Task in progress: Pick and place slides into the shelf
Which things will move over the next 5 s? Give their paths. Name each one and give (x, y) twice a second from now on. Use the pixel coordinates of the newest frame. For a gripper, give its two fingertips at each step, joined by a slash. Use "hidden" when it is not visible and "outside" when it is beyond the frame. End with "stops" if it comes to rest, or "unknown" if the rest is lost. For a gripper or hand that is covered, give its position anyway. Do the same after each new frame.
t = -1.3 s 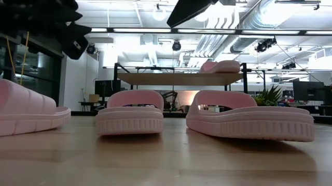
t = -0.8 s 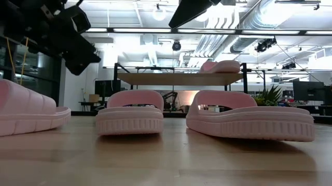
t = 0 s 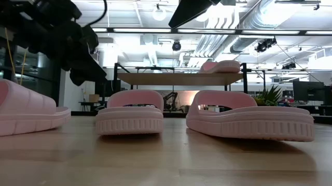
pink slide with ribbed sole: (131, 113) (131, 113) (131, 113) (131, 113) (131, 113) (126, 114) (131, 115) (132, 116) (134, 118) (134, 119) (135, 113)
robot's left gripper: (107, 81)/(106, 76) (117, 85)/(115, 80) (121, 92)/(119, 87) (124, 90)/(122, 83) (129, 101)/(128, 94) (140, 116)/(137, 107) (137, 110)/(132, 98) (135, 109)/(129, 97) (132, 102)/(132, 101) (137, 95)/(137, 94) (142, 78)/(142, 78)
robot's right gripper: (172, 27)/(173, 27) (172, 27)/(173, 27) (171, 27)/(173, 27) (171, 26)/(173, 27) (171, 26)/(172, 27) (171, 26)/(172, 27) (174, 28)/(175, 29) (174, 28)/(175, 29) (174, 28)/(175, 29) (174, 28)/(174, 28) (174, 6)/(173, 5)

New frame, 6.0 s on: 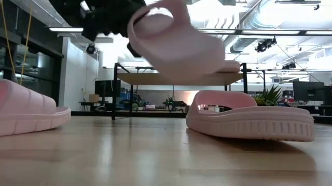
pink slide with ribbed sole: (174, 40) (166, 18) (170, 5) (170, 6) (171, 4) (172, 2) (175, 1) (176, 2) (166, 1) (161, 1) (176, 4)
robot's left gripper: (146, 10)/(146, 10) outside outside outside outside outside outside outside outside outside outside

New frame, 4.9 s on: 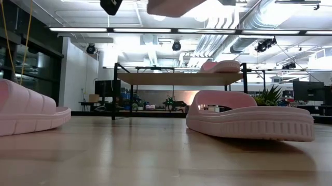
pink slide with ribbed sole: (174, 2) (186, 13) (186, 32) (187, 40) (187, 52) (187, 60) (189, 62) (191, 64) stops
robot's left gripper: outside outside outside (129, 3)/outside (131, 4)/outside stops
robot's right gripper: outside (185, 14)/(185, 14) (186, 34)/(186, 34) (188, 40)/(188, 40) (188, 53)/(188, 53) (191, 64)/(191, 64) (196, 62)/(196, 62) (195, 63)/(195, 63) (197, 66)/(197, 65) stops

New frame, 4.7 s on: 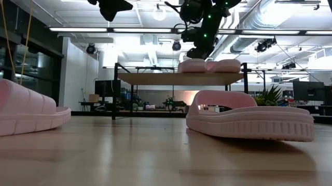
pink slide with ribbed sole: (192, 66) (191, 66) (189, 66) (199, 64) (199, 65) (198, 65) (197, 65) (194, 65) (192, 65) (193, 65) (195, 65)
robot's right gripper: (197, 67)/(199, 64) (196, 67)/(198, 64) (197, 65)/(199, 62) (203, 61)/(205, 58) (202, 61)/(203, 59) (202, 61)/(204, 59) (202, 63)/(204, 61) (202, 63)/(203, 61) (202, 62)/(204, 60) (205, 63)/(207, 61) (202, 63)/(204, 61)

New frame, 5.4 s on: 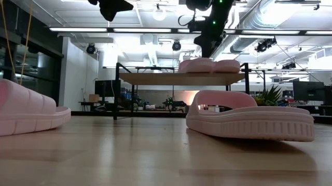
robot's left gripper: (132, 7)/outside (132, 7)/outside (132, 7)/outside (132, 8)/outside (131, 9)/outside (121, 21)/(115, 11) (107, 33)/(98, 22) (107, 32)/(97, 22) (97, 43)/(85, 32) (70, 67)/(54, 56) (73, 61)/(58, 48)
robot's right gripper: (203, 61)/(205, 59) (206, 55)/(208, 53) (201, 47)/(203, 48) (201, 32)/(202, 35) (207, 13)/(207, 17) outside (205, 13)/(206, 18) (210, 30)/(211, 33) (209, 30)/(210, 33) (209, 30)/(209, 32) (204, 35)/(205, 37)

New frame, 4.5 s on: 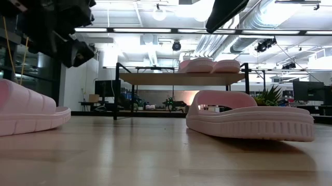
robot's left gripper: (70, 67)/(54, 56) (73, 61)/(58, 48) (53, 53)/(29, 37) (44, 16)/outside (16, 23)/outside (9, 69)/outside (10, 82)/outside (20, 79)/outside (19, 79)/outside (31, 91)/(6, 98) (32, 97)/(17, 102)
robot's right gripper: (209, 30)/(209, 32) (204, 35)/(205, 37) (205, 36)/(205, 38) (203, 37)/(203, 38) (195, 28)/(196, 31) (193, 13)/(193, 19) (191, 11)/(191, 17) stops

